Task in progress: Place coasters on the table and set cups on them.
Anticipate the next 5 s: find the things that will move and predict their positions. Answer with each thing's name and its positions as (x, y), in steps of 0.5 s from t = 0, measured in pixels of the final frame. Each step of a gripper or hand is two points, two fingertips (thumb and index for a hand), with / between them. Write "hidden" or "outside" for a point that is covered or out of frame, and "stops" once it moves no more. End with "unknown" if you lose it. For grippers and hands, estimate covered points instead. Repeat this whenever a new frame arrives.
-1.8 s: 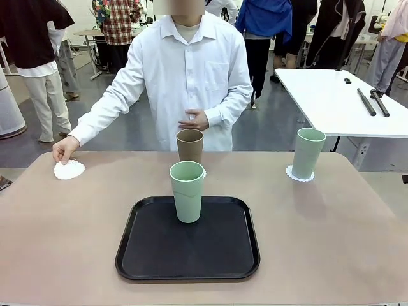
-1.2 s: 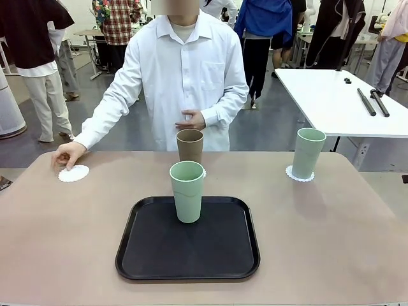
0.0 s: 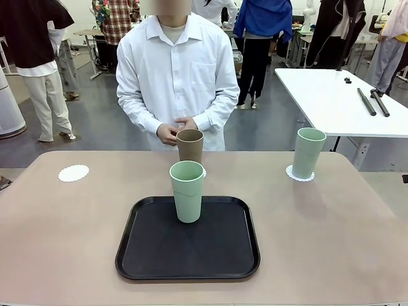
hand on the left: (180, 131)/(179, 140) (184, 131)/(184, 140) (189, 131)/(188, 140) outside outside outside outside outside outside outside outside
hand on the right: (175, 120)/(173, 131) (181, 123)/(178, 133) (188, 126)/(183, 135) (194, 142)/(190, 152) stops
robot's left gripper: outside outside outside outside outside/(11, 145) (70, 135)/(68, 140) (115, 169)/(110, 158) (115, 176)/(112, 163) (117, 175)/(114, 162) (144, 165)/(147, 148) (142, 174)/(147, 158)

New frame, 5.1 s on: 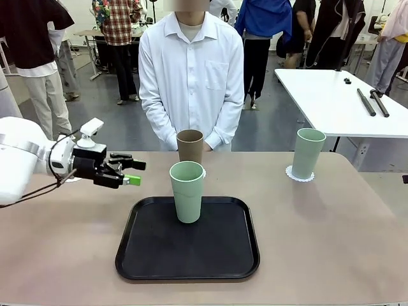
robot's left gripper: (141, 179)/(147, 164) (147, 193)/(153, 179) (147, 192)/(152, 178) (152, 200)/(159, 184) (161, 201)/(169, 183) (170, 203)/(178, 186) (172, 204)/(180, 187) (178, 207)/(187, 189) (184, 207)/(193, 190) (192, 209)/(200, 193) (200, 203)/(201, 199)

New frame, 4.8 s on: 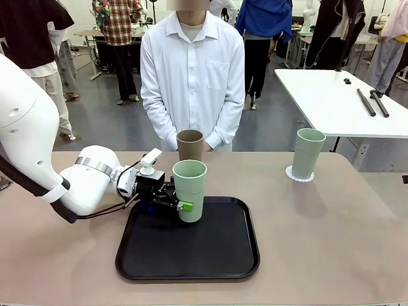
light green cup: (190, 189) (190, 187) (186, 146) (183, 124) (160, 122) (103, 116) (47, 109) (50, 116) (50, 116) (55, 123) (61, 137)
robot's left gripper: (200, 203)/(202, 199) (195, 208)/(202, 193) (192, 167)/(197, 155) (191, 140)/(195, 129) (183, 139)/(187, 128) (75, 107)/(74, 98) (61, 120)/(58, 113) (63, 126)/(59, 120) (64, 127)/(60, 121) (65, 129)/(62, 123) (75, 151)/(74, 142)

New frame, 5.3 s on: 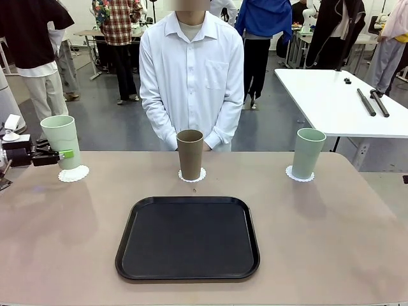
light green cup: (62, 142) (62, 148) (62, 152) stops
robot's left gripper: (74, 154)/(73, 144) (73, 159)/(73, 149) (73, 162)/(73, 153) (73, 164)/(74, 154) (73, 163)/(73, 153) (73, 165)/(73, 154) (73, 170)/(74, 159) (69, 173)/(71, 161) (54, 170)/(55, 158) (38, 167)/(36, 157) (5, 171)/(0, 157)

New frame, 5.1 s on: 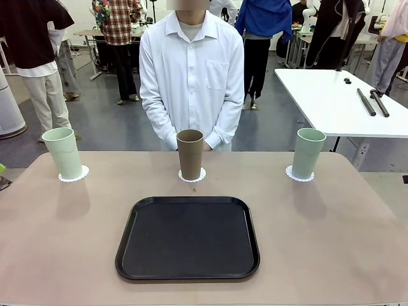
robot's left gripper: (2, 171)/outside (24, 158)/(18, 140) (31, 157)/(25, 139) (31, 158)/(25, 140) (31, 158)/(25, 140) (21, 186)/(8, 175) (11, 204)/outside (11, 176)/(8, 180) outside outside outside

